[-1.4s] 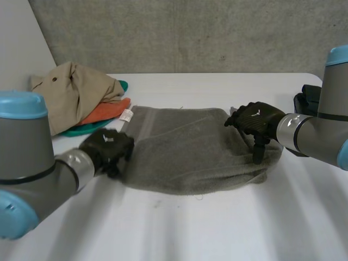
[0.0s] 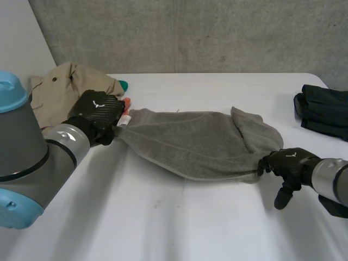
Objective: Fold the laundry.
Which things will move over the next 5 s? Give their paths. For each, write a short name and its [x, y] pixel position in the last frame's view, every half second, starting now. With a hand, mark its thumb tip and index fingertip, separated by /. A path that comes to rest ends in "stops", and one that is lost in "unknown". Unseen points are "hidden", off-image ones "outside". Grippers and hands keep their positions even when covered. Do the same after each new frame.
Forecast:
grey towel: [202, 144] [196, 145] [190, 146] [188, 151] [191, 156] [189, 156] [192, 157] [198, 126] [189, 37] [181, 132] [181, 133]
left robot hand: [115, 133]/[118, 127] [111, 133]/[113, 126] [106, 133]/[109, 125] [104, 141]/[107, 133] [105, 152]/[109, 144] [104, 150]/[107, 141] [98, 158]/[103, 149] [90, 119]/[95, 110] [68, 60]/[72, 49] [96, 168]/[102, 157] [96, 167]/[102, 157]
right robot hand: [279, 206]/[260, 174] [278, 177]/[264, 155] [276, 148]/[269, 136] [272, 142]/[264, 123] [268, 172]/[260, 142] [272, 182]/[271, 167] [291, 168]/[284, 161] [315, 110]/[305, 104] [322, 41]/[316, 33] [288, 159]/[279, 148] [291, 162]/[281, 151]

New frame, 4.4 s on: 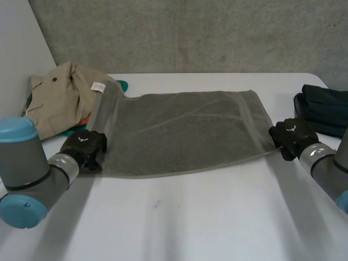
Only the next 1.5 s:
grey towel: [181, 132] [181, 133] [181, 133] [182, 142]
left robot hand: [96, 168]/[102, 157] [96, 167]/[102, 157] [95, 166]/[102, 157] [84, 178]/[93, 168]
right robot hand: [288, 158]/[278, 148] [290, 161]/[281, 151] [293, 164]/[283, 153] [307, 173]/[294, 164]

